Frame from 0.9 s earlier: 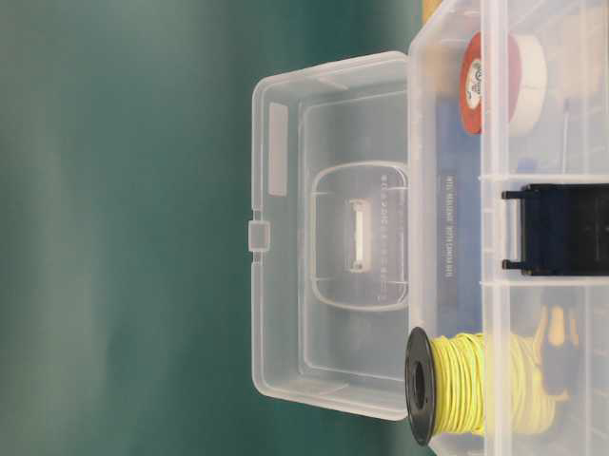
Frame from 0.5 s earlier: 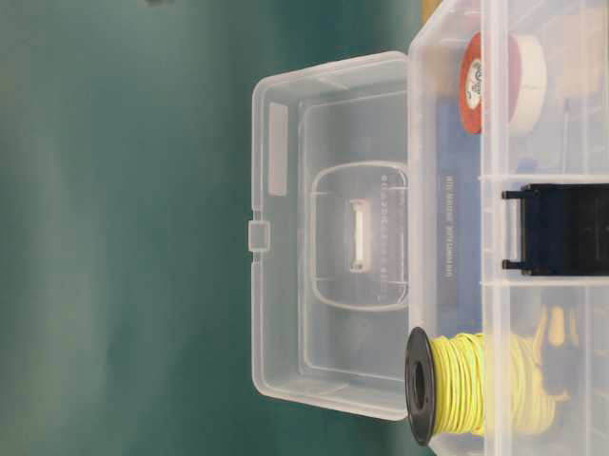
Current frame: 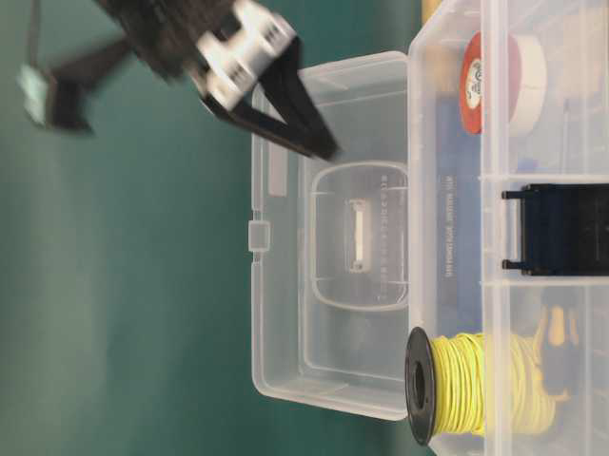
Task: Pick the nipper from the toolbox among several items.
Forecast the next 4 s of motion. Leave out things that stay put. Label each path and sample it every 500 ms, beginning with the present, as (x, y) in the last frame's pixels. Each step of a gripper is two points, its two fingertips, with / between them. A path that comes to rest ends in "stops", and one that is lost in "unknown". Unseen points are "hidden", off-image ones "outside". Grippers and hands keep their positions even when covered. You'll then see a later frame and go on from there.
blue-handled nipper: (536, 237) (536, 237) (524, 238) (465, 241) (326, 210) (367, 187) hidden hidden hidden
black robot gripper: (338, 155)/(332, 158) (465, 206)/(459, 209) (526, 226)/(514, 224) (459, 229)/(452, 226) (322, 195)/(315, 192) (359, 174)/(349, 172) outside outside outside

